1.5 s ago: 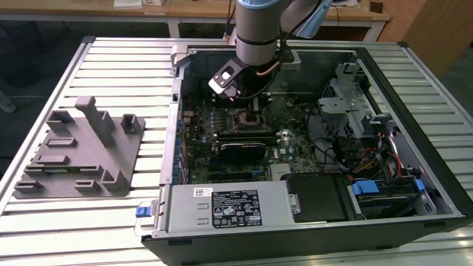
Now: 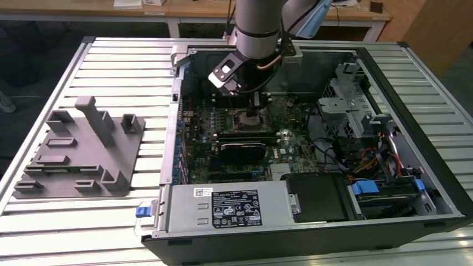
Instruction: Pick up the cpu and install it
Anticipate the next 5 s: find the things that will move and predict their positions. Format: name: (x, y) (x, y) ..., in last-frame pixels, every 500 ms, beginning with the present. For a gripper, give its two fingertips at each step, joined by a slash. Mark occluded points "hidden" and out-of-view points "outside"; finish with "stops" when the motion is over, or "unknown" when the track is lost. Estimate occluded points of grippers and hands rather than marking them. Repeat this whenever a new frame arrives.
gripper: (252, 122)/(252, 122) (252, 119)/(252, 118) (253, 115)/(253, 115) (253, 114)/(253, 114) (253, 113)/(253, 113) (254, 113)/(253, 113) (255, 113)/(255, 113) (257, 113)/(257, 113) stops

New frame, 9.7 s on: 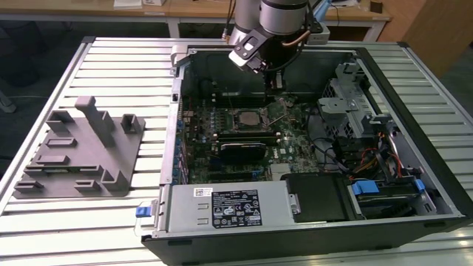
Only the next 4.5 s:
gripper: (269, 108)/(269, 108) (272, 108)/(272, 108) (274, 108)/(274, 107) (276, 108)/(276, 107) (279, 107)/(279, 107) (281, 107)/(281, 107) (282, 107)/(282, 107) (284, 107)/(284, 107) (286, 107)/(286, 107) (290, 107)/(289, 107)

